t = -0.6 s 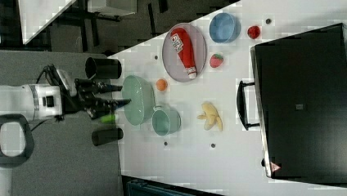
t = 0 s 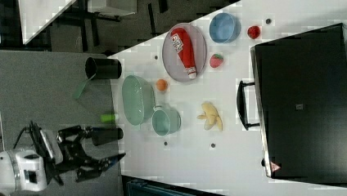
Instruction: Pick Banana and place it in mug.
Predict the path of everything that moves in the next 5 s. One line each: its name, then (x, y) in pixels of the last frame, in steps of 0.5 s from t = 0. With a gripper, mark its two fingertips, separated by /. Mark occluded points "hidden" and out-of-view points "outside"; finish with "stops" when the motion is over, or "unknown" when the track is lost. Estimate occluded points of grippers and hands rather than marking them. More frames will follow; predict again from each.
yellow peeled toy banana: (210, 116) (210, 116) (210, 116) (210, 116) (210, 117) (198, 117) (175, 117) (147, 122) (129, 130) (130, 131) (142, 129)
black two-finger robot gripper: (114, 130)/(125, 154) (167, 128)/(176, 137) (198, 125)/(205, 127) (209, 121)/(215, 122) (212, 118)/(216, 118) (201, 116)/(205, 116) (179, 116)/(182, 116) (151, 122)/(154, 123) (133, 131)/(135, 132) (132, 132)/(135, 134) (142, 130)/(147, 134)

